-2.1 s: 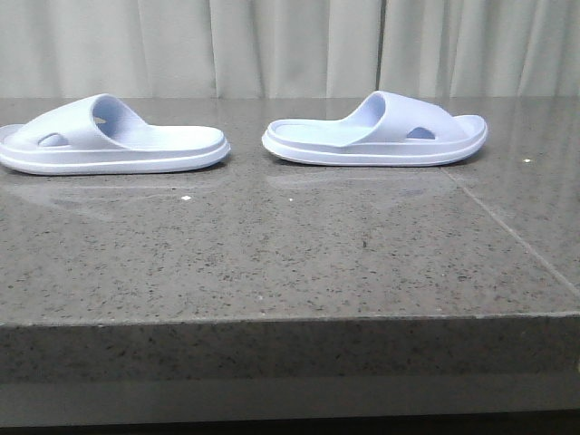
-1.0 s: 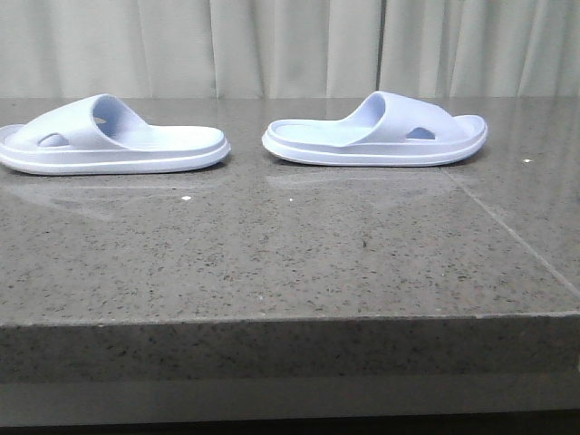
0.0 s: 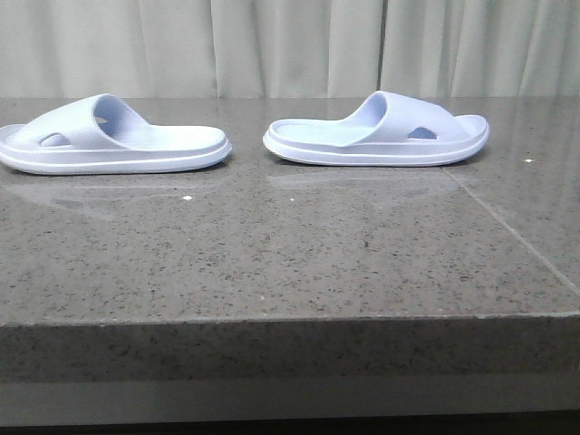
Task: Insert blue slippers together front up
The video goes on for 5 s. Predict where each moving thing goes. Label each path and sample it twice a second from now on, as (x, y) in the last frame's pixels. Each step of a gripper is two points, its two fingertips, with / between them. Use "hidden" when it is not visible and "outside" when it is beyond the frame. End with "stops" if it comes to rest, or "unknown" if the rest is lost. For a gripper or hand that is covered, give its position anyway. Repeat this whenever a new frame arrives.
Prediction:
light blue slipper: (112, 141) (112, 141) (112, 141) (112, 141) (112, 141) (112, 141) (112, 141) (112, 141) (112, 141) (120, 142) (133, 143)
left gripper: outside outside outside outside outside outside outside (15, 121)/(4, 161) (25, 124)/(13, 154) (34, 124)/(24, 146) (46, 121)/(37, 138)

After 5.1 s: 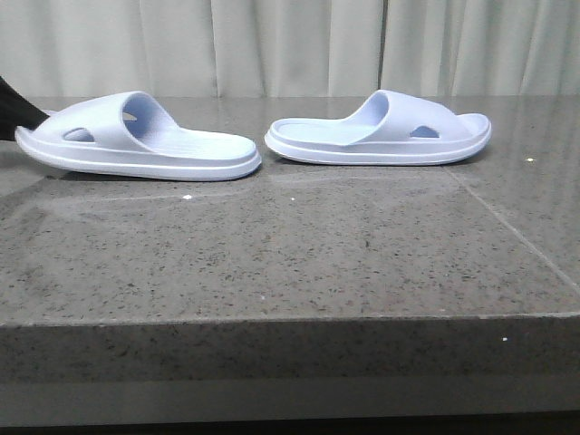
light blue slipper: (135, 143) (139, 132) (141, 122) (142, 112) (142, 106) (142, 106) (142, 107) (142, 109) stops
light blue slipper: (379, 134) (379, 134) (379, 134) (379, 134) (379, 134) (379, 134) (379, 134) (378, 134) (378, 133) (377, 116) (375, 86)
left gripper: (48, 121)/(40, 137) (53, 110)/(45, 125) (55, 102)/(48, 118) (55, 94)/(48, 109) stops
right gripper: outside outside outside outside outside (497, 79)/(558, 99) (484, 92)/(530, 125) (472, 102)/(505, 130) (460, 112)/(480, 136) (456, 93)/(469, 114) (457, 55)/(469, 75)

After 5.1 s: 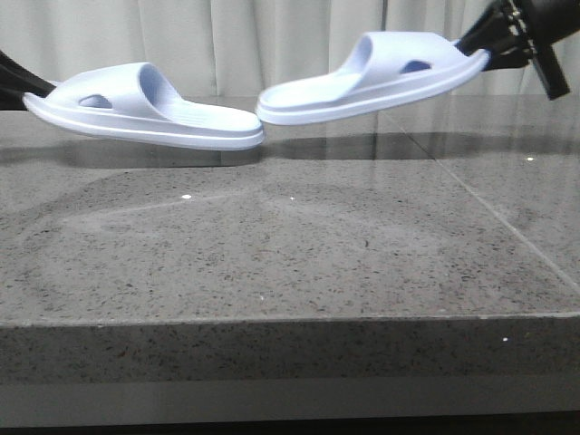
light blue slipper: (141, 113) (173, 101) (206, 96) (218, 100) (226, 105) (228, 121) (225, 140) stops
light blue slipper: (375, 81) (307, 73) (278, 67) (278, 69) (283, 73) (284, 87) (280, 103) stops
left gripper: (54, 91)/(46, 106) (89, 73)/(80, 89) (125, 64)/(117, 79) (139, 66)/(130, 82) (147, 69)/(138, 87) (144, 68)/(127, 105) (103, 67)/(72, 129) (43, 61)/(15, 119) (14, 43)/(0, 100) outside outside
right gripper: (458, 48)/(469, 68) (392, 52)/(402, 72) (362, 48)/(372, 67) (361, 49)/(372, 69) (365, 52)/(377, 74) (373, 55)/(389, 83) (401, 63)/(424, 95) (457, 59)/(486, 68) (499, 39)/(530, 23) outside outside

